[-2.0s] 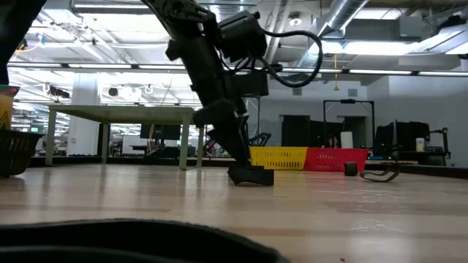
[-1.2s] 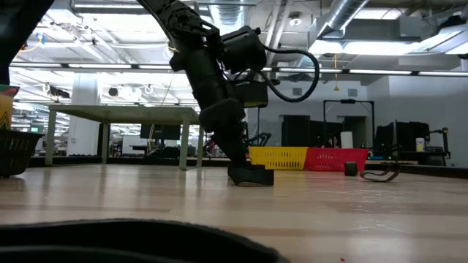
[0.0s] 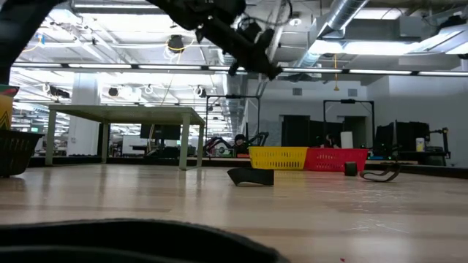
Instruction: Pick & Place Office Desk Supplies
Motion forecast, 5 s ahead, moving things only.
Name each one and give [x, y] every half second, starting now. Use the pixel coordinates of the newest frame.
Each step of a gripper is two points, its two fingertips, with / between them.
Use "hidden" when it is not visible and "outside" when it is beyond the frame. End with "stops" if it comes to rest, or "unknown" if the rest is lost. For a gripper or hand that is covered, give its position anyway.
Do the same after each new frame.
black velcro strap: [274, 72] [280, 112] [275, 138] [275, 136] [275, 135] [279, 132] [278, 133] [279, 132] hidden hidden hidden
robot's left gripper: [276, 71]/[276, 71] [283, 111]/[283, 111] [278, 136]/[278, 136] [277, 136]/[278, 136] [275, 135]/[283, 133] [278, 132]/[286, 129] [282, 130]/[282, 130] [281, 130]/[289, 126] [285, 128]/[286, 127] [284, 102]/[292, 97] [270, 65]/[275, 49]

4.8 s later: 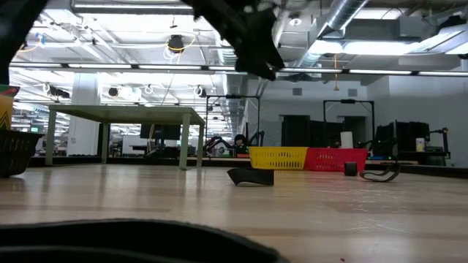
black velcro strap: [252, 177] [252, 177] [252, 177] [252, 177] [259, 144] [272, 89] [279, 45] [283, 68] [288, 110] [279, 137] hidden
robot's left gripper: [277, 80]/[285, 69] [248, 79]/[247, 60] [252, 130]/[255, 118] [252, 182]/[255, 183] [270, 155]/[271, 155] [297, 42]/[297, 42] [275, 43]/[275, 43] [284, 58]/[284, 58] [290, 117]/[290, 117] [280, 135]/[280, 135] [275, 137]/[281, 135]

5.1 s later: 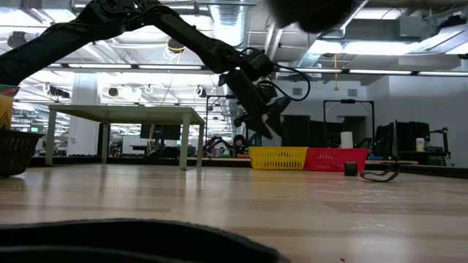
looped black strap: [381, 174] [381, 174] [381, 174] [381, 174] [381, 174] [381, 174] [381, 174] [376, 167] [349, 133] [325, 84] [303, 102]
robot's left gripper: [273, 137]/[282, 135] [288, 84]/[297, 76] outside outside outside outside outside outside outside outside outside
robot's right gripper: outside outside outside [460, 99]/outside [406, 152]/[431, 162] [386, 153]/[408, 162] [375, 168]/[397, 176] [379, 178]/[398, 185] [361, 141]/[362, 142] [329, 62]/[329, 62] [311, 111]/[311, 111]

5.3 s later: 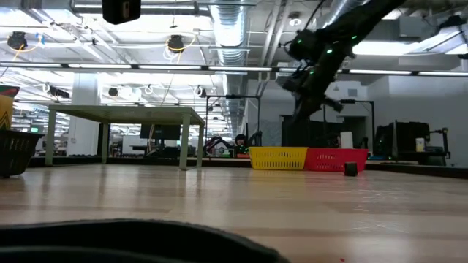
curved black strap: [135, 244] [135, 244] [135, 244] [135, 244] [135, 244] [135, 244] [135, 244] [125, 242] [152, 173] [214, 46] [244, 32]
robot's left gripper: outside outside outside outside outside [24, 89]/outside [74, 150]/outside [77, 259]/outside outside outside [294, 21]/[294, 21]
robot's right gripper: [295, 122]/[295, 122] [286, 142]/[287, 142] [277, 134]/[288, 137] [268, 98]/[278, 106] [293, 26]/[299, 41] [316, 2]/[323, 19] outside/[327, 10] outside/[328, 10] outside/[329, 12] outside/[333, 6] outside

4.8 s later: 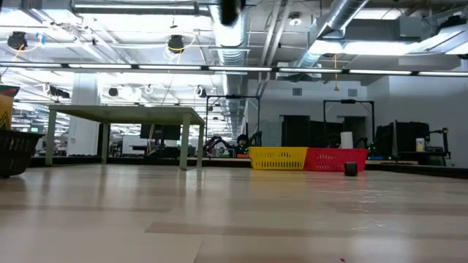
curved black strap: [230, 7] [266, 68] [276, 119] [271, 130] [275, 132] hidden hidden hidden hidden hidden hidden
small black roll: [351, 169] [351, 169] [351, 169] [351, 169] [351, 169] [351, 169] [351, 169] [351, 169] [350, 169] [333, 130] [307, 79]
robot's left gripper: outside [267, 65]/[267, 65] [277, 118]/[277, 118] [270, 131]/[270, 131] [269, 131]/[274, 129] [275, 82]/[282, 73] outside outside outside outside outside
robot's right gripper: outside outside outside outside outside [366, 1]/[374, 18] [391, 93]/[412, 100] [349, 145]/[369, 147] [344, 170]/[363, 170] [349, 167]/[350, 167] [313, 63]/[313, 63]

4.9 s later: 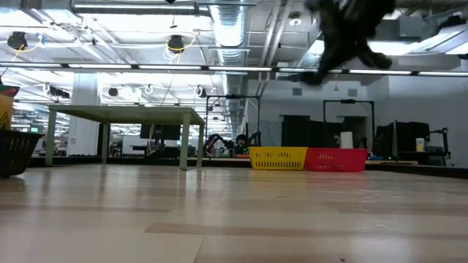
small black roll: [311, 78] [292, 80] [283, 126] hidden hidden hidden hidden hidden hidden hidden hidden
robot's left gripper: outside [199, 21]/[205, 6] [211, 28]/[217, 13] [215, 15]/outside [216, 12]/outside [215, 10]/outside [94, 14]/outside [160, 40]/[156, 24] [137, 59]/[133, 49] [122, 66]/[118, 58] [124, 86]/[121, 79]
robot's right gripper: [318, 83]/[318, 83] [298, 79]/[298, 79] [286, 126]/[286, 126] [289, 143]/[289, 143] [287, 142]/[293, 143] [276, 119]/[287, 123] [282, 62]/[290, 69] [311, 30]/[319, 39] [312, 16]/[320, 27] [323, 12]/[331, 25] outside

